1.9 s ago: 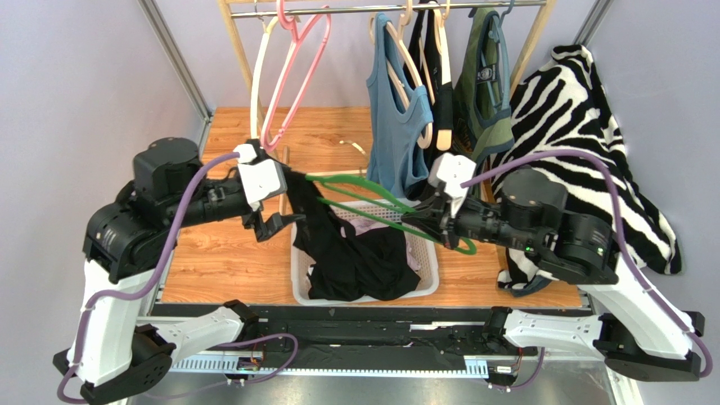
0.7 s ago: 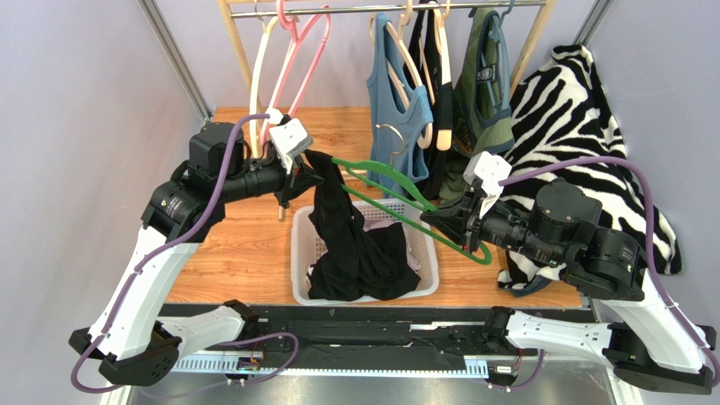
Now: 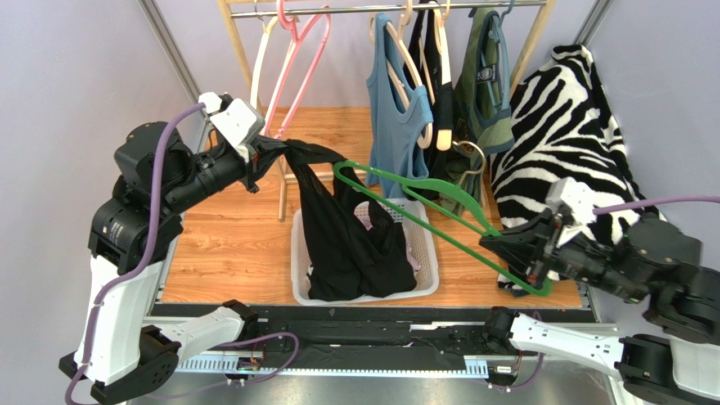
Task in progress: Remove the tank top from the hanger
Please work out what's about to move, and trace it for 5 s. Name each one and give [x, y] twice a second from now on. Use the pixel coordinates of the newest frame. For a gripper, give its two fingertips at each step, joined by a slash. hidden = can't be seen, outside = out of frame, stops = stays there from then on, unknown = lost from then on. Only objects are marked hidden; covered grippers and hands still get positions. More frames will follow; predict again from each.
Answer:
black tank top: [350, 239] [357, 260] stops
green hanger: [444, 216] [459, 164] [367, 127] [362, 71] [351, 55] [350, 56] [345, 61] [337, 65] [329, 65] [327, 68] [325, 70]
robot's left gripper: [290, 143]/[290, 143] [326, 185]/[333, 204] [315, 207]/[323, 239] [296, 220]/[305, 255] [296, 220]/[304, 256] [293, 222]/[301, 260] stops
robot's right gripper: [478, 239]/[478, 239] [486, 192]/[486, 192] [380, 137]/[380, 137] [382, 102]/[382, 102] [368, 75]/[368, 75] [363, 69]/[363, 69] [354, 77]/[354, 77] [341, 78]/[341, 78] [333, 80]/[333, 80] [332, 98]/[359, 90] [394, 54]/[430, 51]

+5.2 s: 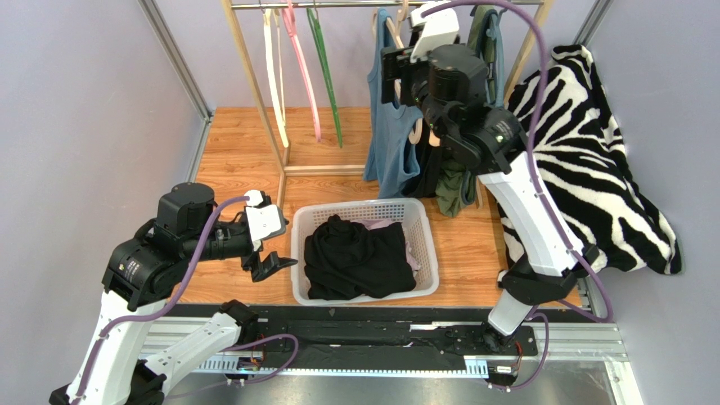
green hanger: [324, 70] [323, 74] [323, 78] [324, 82] [327, 89] [329, 77] stops
blue tank top: [394, 121] [389, 121] [387, 123] [390, 126] [392, 128] [381, 123] [376, 119] [372, 115] [376, 119] [398, 142] [403, 171]
beige plastic hanger: [401, 69] [394, 68] [395, 70] [402, 75] [401, 78] [383, 66] [381, 63] [380, 61] [390, 68] [415, 94] [429, 101]
robot's right gripper: [385, 71]/[422, 67] [394, 98]/[410, 95] [402, 95]/[405, 94] [414, 102]/[416, 102] [419, 112]/[422, 112] [396, 91]/[398, 91] [397, 100]/[399, 100] [393, 90]/[395, 90] [402, 96]/[404, 95] [445, 152]/[447, 151] [508, 173]/[510, 170]

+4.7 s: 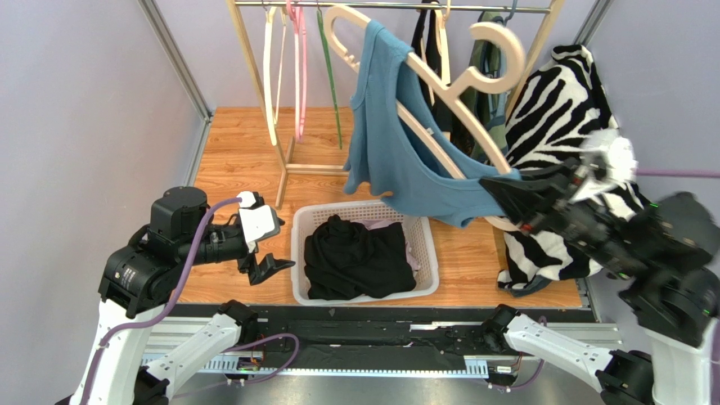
blue tank top: [407, 155] [399, 185] [390, 209] [381, 233] [370, 251] [366, 251] [362, 252] [362, 247] [359, 239] stops
beige plastic hanger: [430, 106] [428, 96] [396, 146] [363, 198] [348, 233] [336, 238] [326, 236] [318, 229] [311, 223] [307, 222] [302, 224]
robot's left gripper: [285, 222]/[296, 261] [285, 222]/[296, 260] [284, 221]/[295, 260] [251, 213]/[269, 262] [296, 198]/[301, 246] [305, 218]/[301, 264] [314, 230]/[311, 256] [309, 233]/[309, 235] [301, 223]/[302, 224] [300, 225]/[300, 227] [295, 230]/[295, 231]
robot's right gripper: [479, 176]/[481, 174] [484, 176]/[485, 173] [467, 176]/[469, 173] [426, 228]/[427, 226] [412, 255]/[412, 252] [404, 245]/[404, 242] [393, 245]/[393, 242] [384, 242]/[388, 223] [419, 215]/[439, 186] [398, 219]/[416, 198] [387, 212]/[405, 194]

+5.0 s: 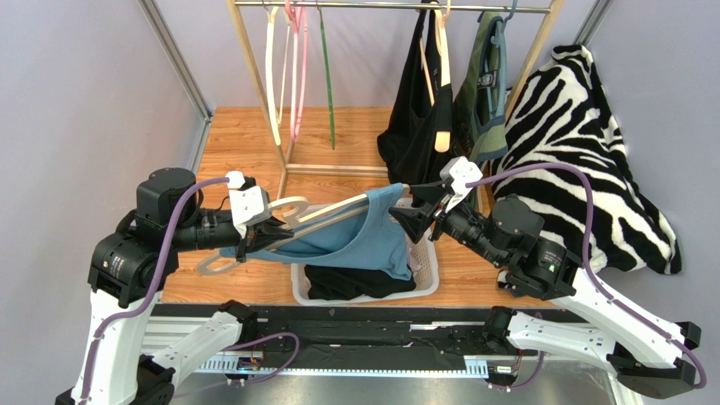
blue tank top: [354, 237] [357, 240] [358, 241] [358, 241] [358, 241] [358, 240] [357, 240] [357, 240] [355, 237] [366, 228] [356, 239]
robot's right gripper: [387, 212]/[405, 194] [418, 231]/[434, 206] [406, 253]/[416, 225] [385, 242]/[394, 221] [368, 238]/[376, 218] [397, 238]/[409, 210] [391, 236]/[407, 210] [376, 235]/[389, 215] [388, 224]/[388, 224] [426, 175]/[426, 175] [427, 212]/[430, 211]

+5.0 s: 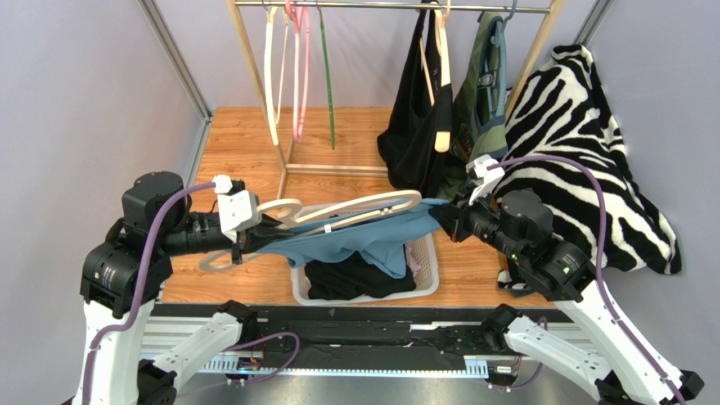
blue tank top: [357, 239] [343, 247] [336, 254] [335, 255] [340, 253] [339, 244] [339, 239] [339, 238] [340, 238] [345, 238] [348, 238]
beige plastic hanger: [303, 225] [313, 215] [322, 231] [325, 236] [329, 231] [354, 215] [362, 207] [361, 207] [368, 209] [381, 214] [385, 216]
robot's left gripper: [293, 227]/[293, 229] [303, 214]/[303, 216] [313, 237]/[313, 239] [317, 236]/[317, 238] [314, 236]/[314, 239] [273, 183]/[291, 225] [288, 208]/[301, 232] [299, 203]/[304, 211] [305, 206]/[305, 206] [295, 191]/[309, 219] [311, 201]/[322, 232]
robot's right gripper: [429, 211]/[430, 210] [433, 224]/[455, 200] [404, 209]/[419, 175] [375, 240]/[381, 207] [375, 233]/[375, 232] [400, 230]/[400, 230] [406, 223]/[406, 223] [404, 225]/[404, 225] [404, 226]/[404, 226] [435, 235]/[435, 235] [429, 236]/[429, 236]

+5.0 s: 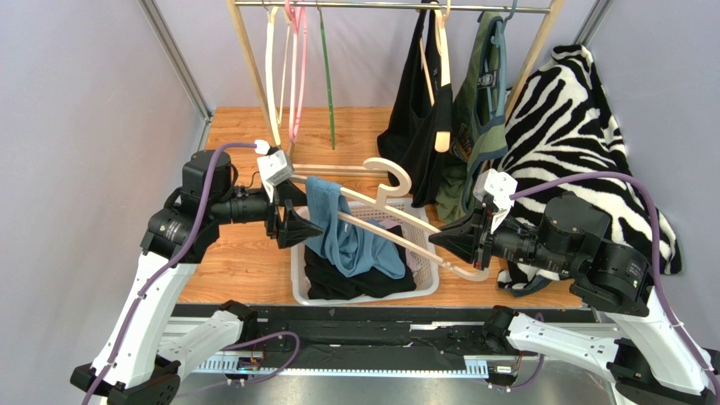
blue tank top: [348, 239] [345, 237] [347, 219] [341, 227] [339, 238] [341, 246] stops
beige plastic hanger: [385, 216] [376, 215] [398, 221] [442, 207] [451, 169] [415, 101] [394, 69] [378, 59] [373, 56] [371, 57] [363, 60]
robot's left gripper: [313, 201]/[323, 230] [320, 214]/[320, 214] [299, 184]/[299, 184] [301, 178]/[301, 178] [322, 202]/[324, 207] [331, 222]/[335, 232] [329, 231]/[333, 241] [327, 232]/[335, 257] [315, 214]/[326, 250] [311, 224]/[320, 261] [309, 226]/[317, 265]
robot's right gripper: [428, 236]/[428, 236] [418, 235]/[418, 234] [444, 244]/[444, 244] [529, 256]/[529, 256] [504, 187]/[504, 187] [421, 116]/[421, 116] [404, 72]/[404, 72] [390, 69]/[390, 69] [389, 69]/[389, 69] [383, 71]/[384, 71] [377, 71]/[377, 71]

